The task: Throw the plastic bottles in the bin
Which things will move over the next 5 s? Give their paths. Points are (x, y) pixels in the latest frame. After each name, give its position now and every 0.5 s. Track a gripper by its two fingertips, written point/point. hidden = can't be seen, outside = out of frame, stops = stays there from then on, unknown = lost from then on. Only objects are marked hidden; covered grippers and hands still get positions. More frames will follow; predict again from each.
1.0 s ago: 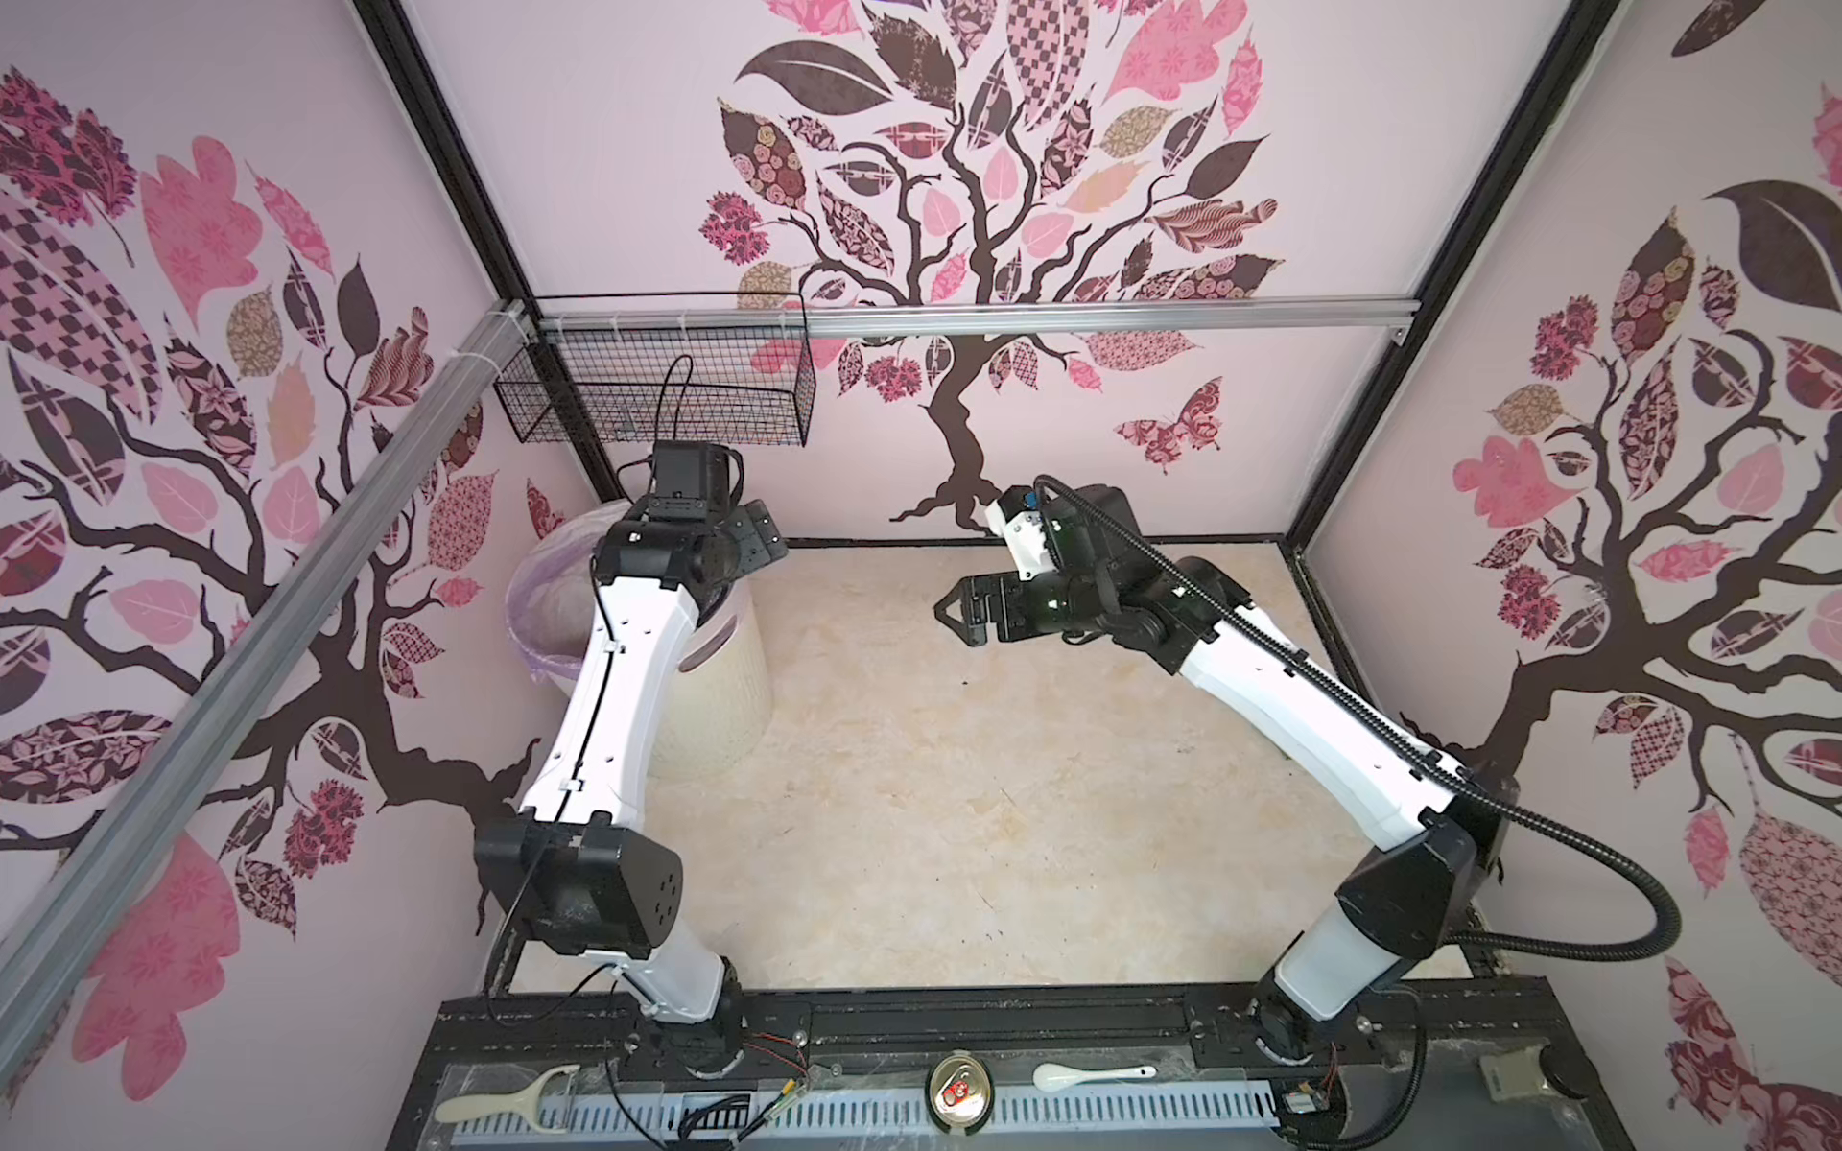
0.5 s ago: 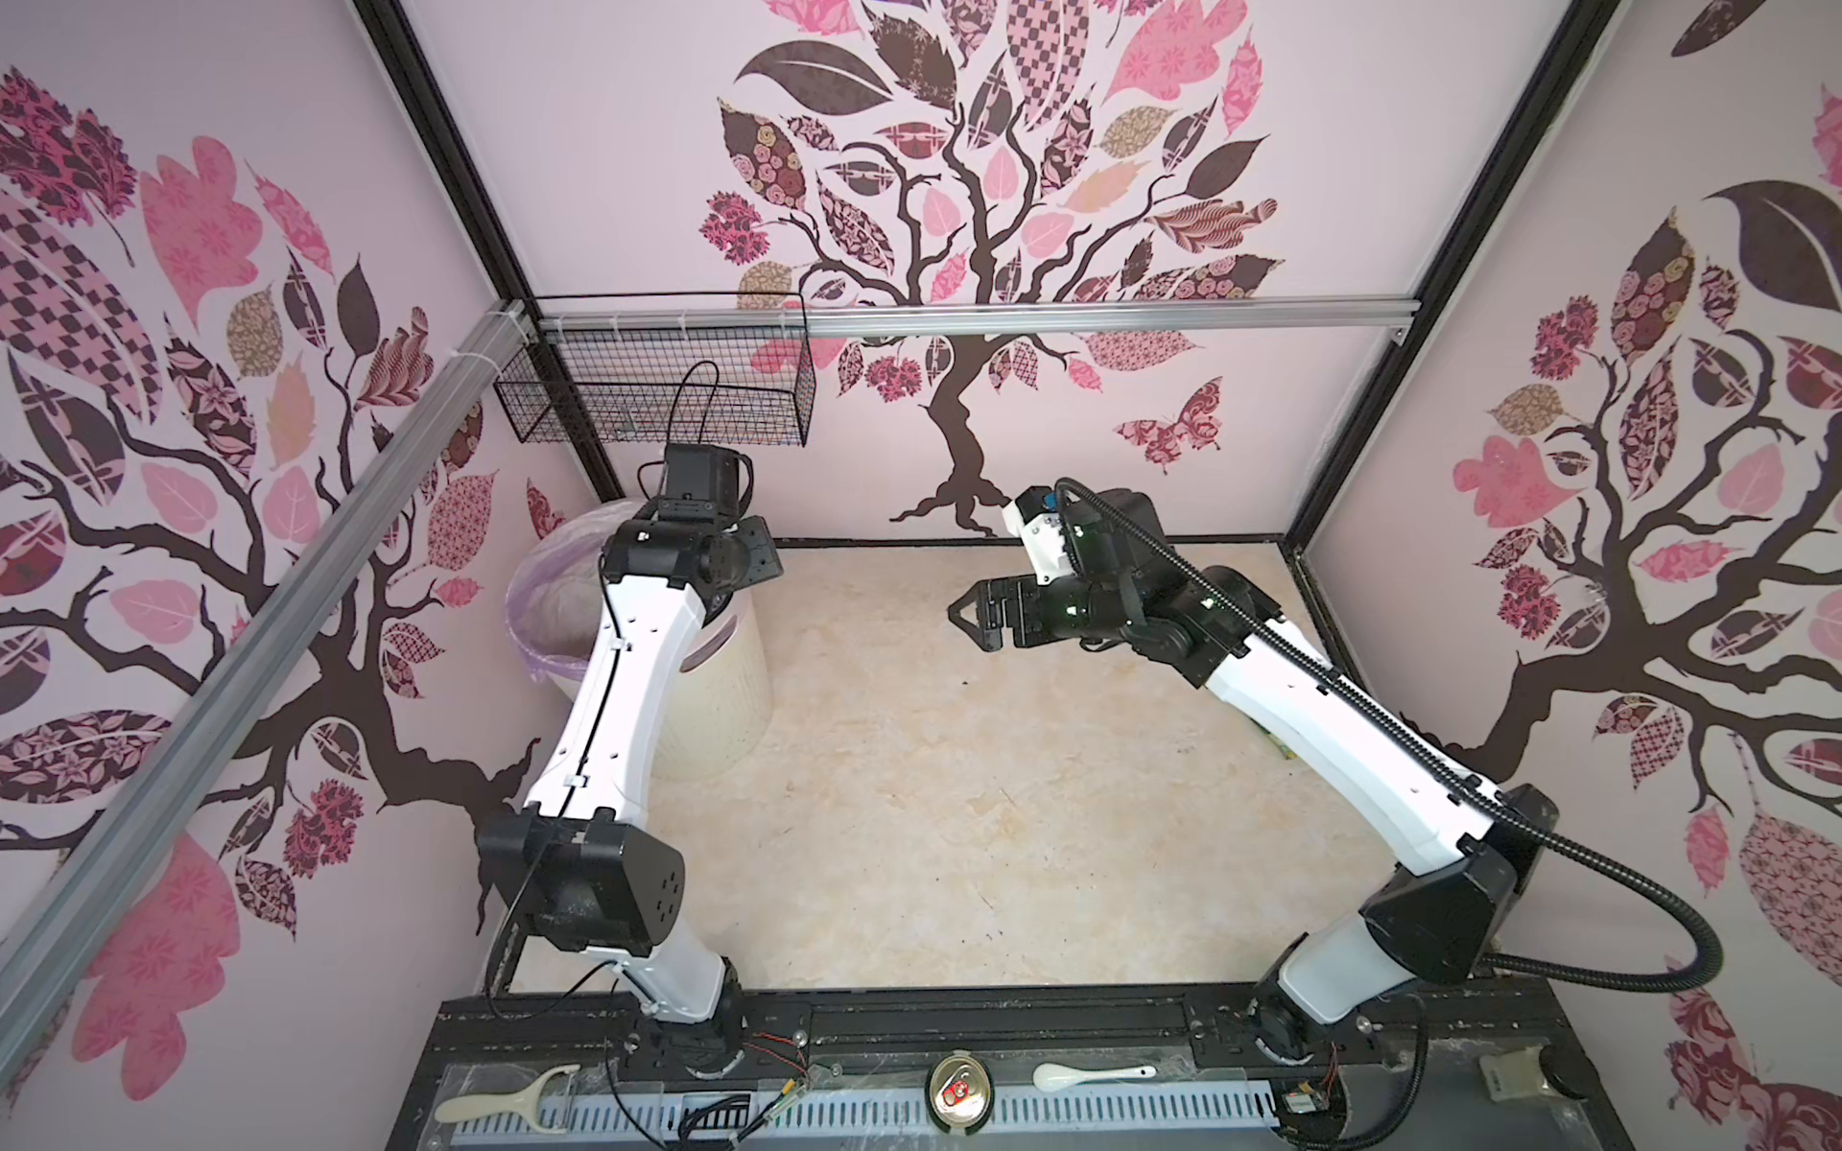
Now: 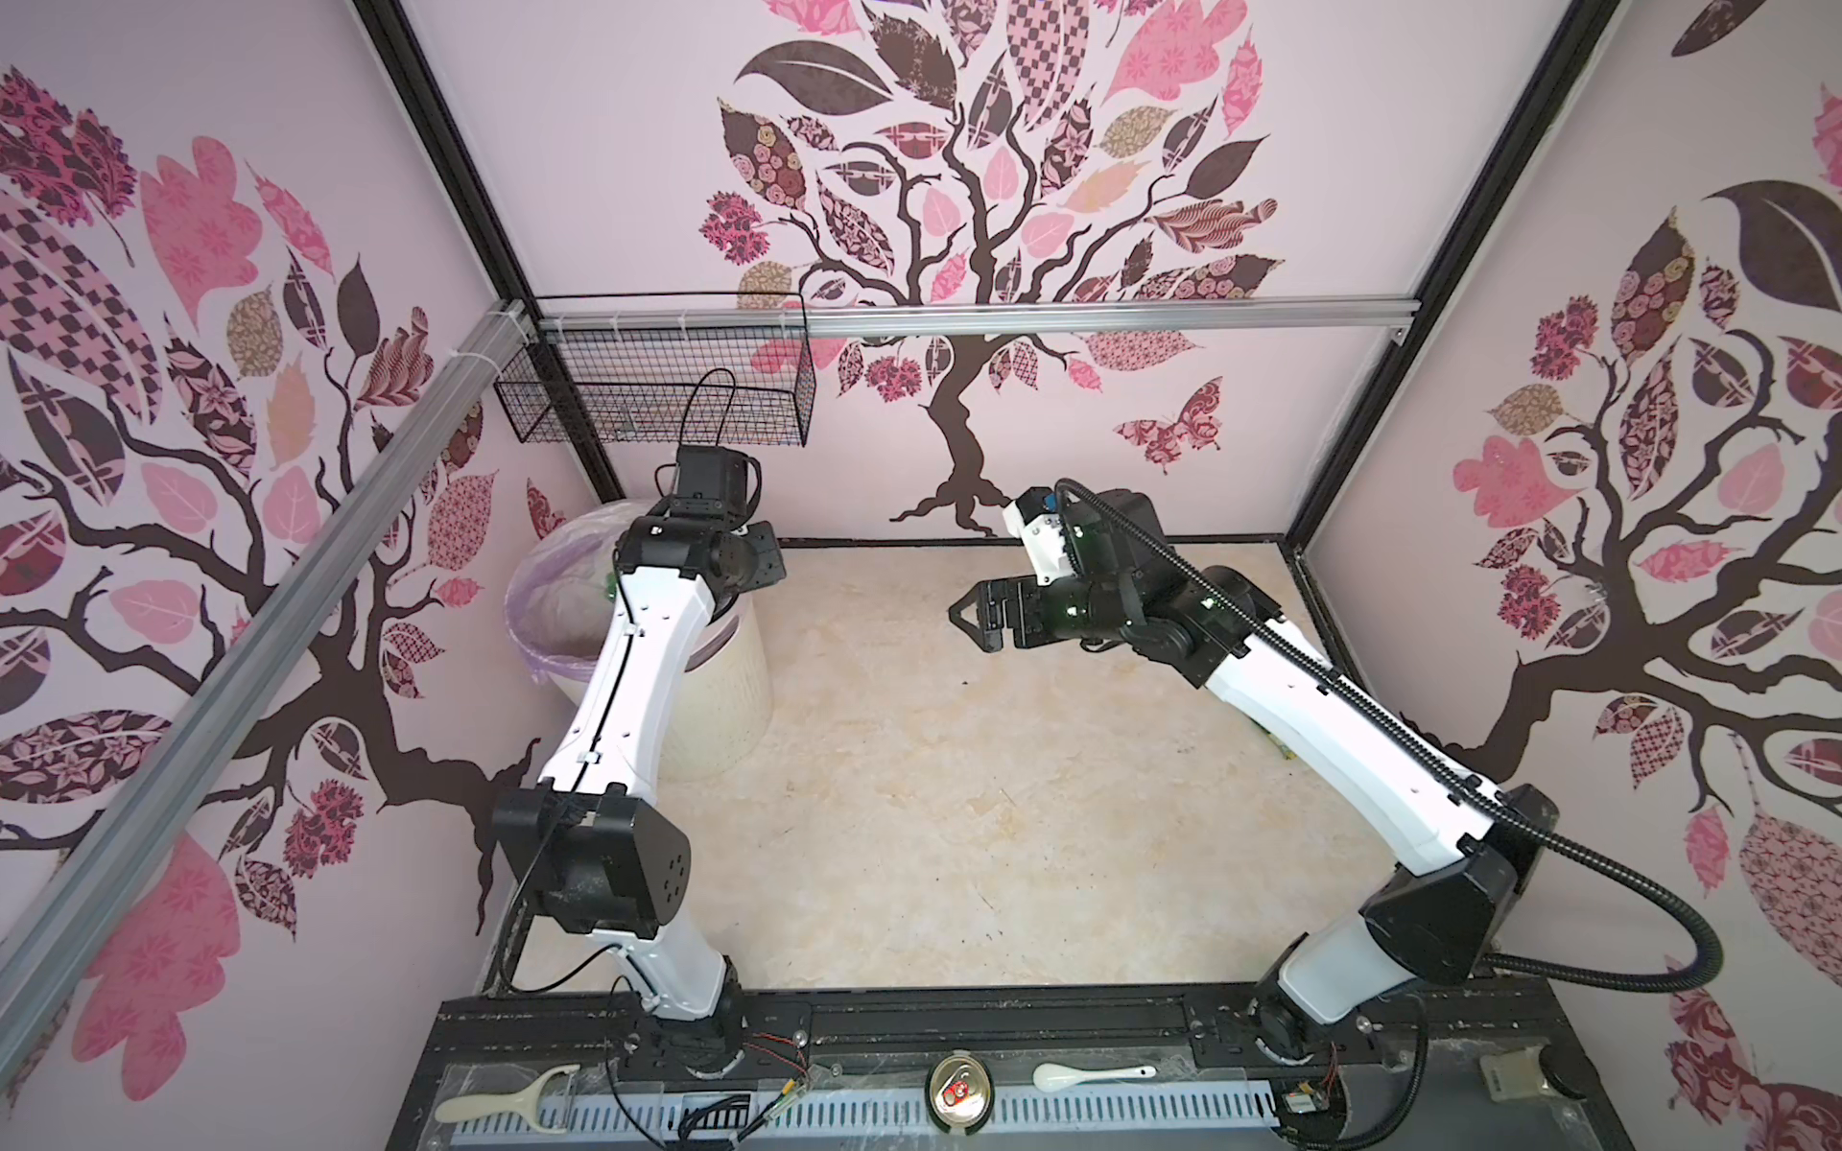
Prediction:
cream bin with purple liner: (645, 636) (711, 636) (855, 604) (922, 596) (953, 593) stops
robot's left gripper: (740, 569)/(764, 562) (814, 569)/(818, 568) (957, 558)/(960, 558) (1049, 559)/(1055, 559) (1034, 538)/(1084, 535) (973, 466)/(1050, 452) (745, 507)/(822, 481) (651, 712)/(726, 683) (658, 729)/(723, 701) (680, 697)/(746, 679) (665, 699)/(731, 675)
robot's right gripper: (951, 613)/(1014, 603) (954, 612)/(1018, 603) (1024, 602)/(1096, 600) (1094, 595)/(1172, 604) (1096, 609)/(1173, 617) (1106, 617)/(1185, 625) (1108, 596)/(1187, 608) (1118, 666)/(1196, 667) (1144, 723)/(1217, 718) (1173, 694)/(1247, 702) (1184, 673)/(1256, 685)

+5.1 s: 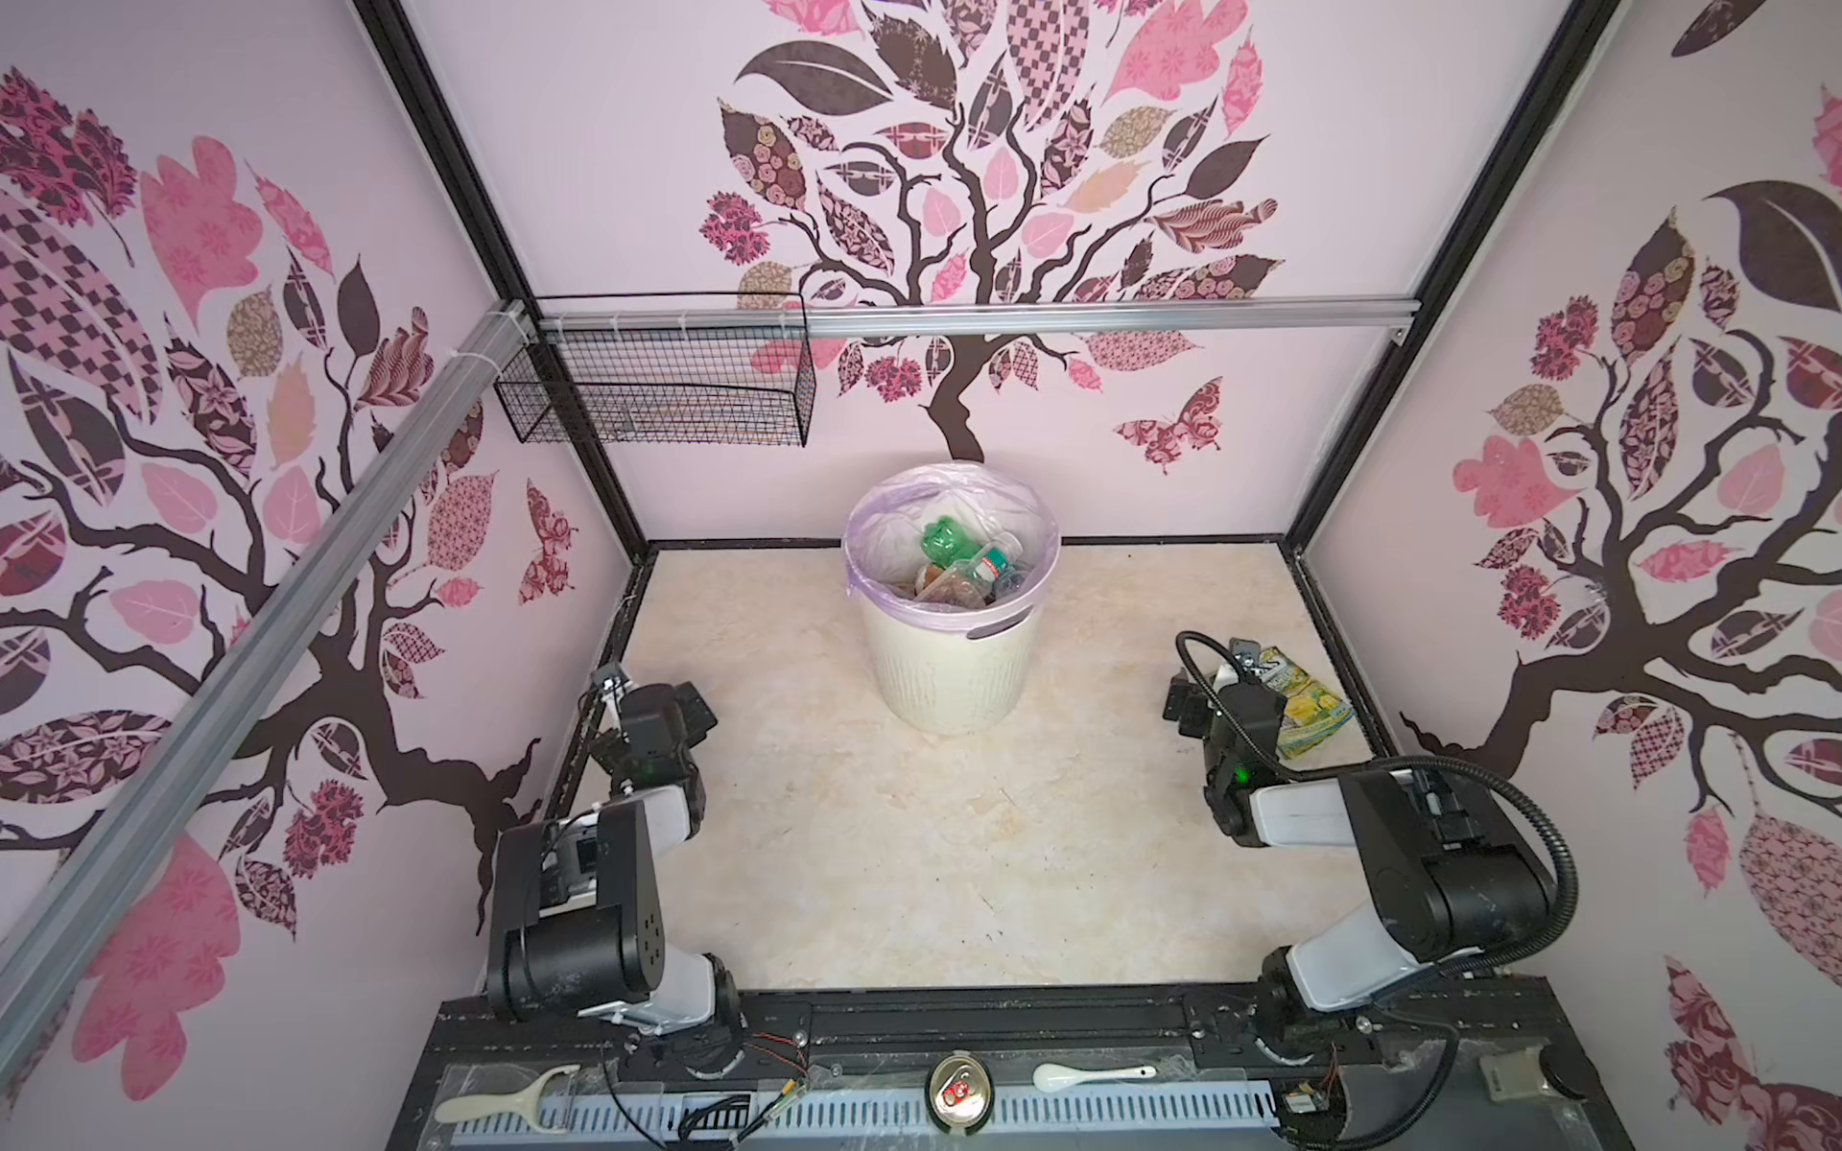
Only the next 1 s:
robot's left gripper: (622, 727)/(684, 689) (692, 714)/(760, 697) (696, 708)/(764, 694)

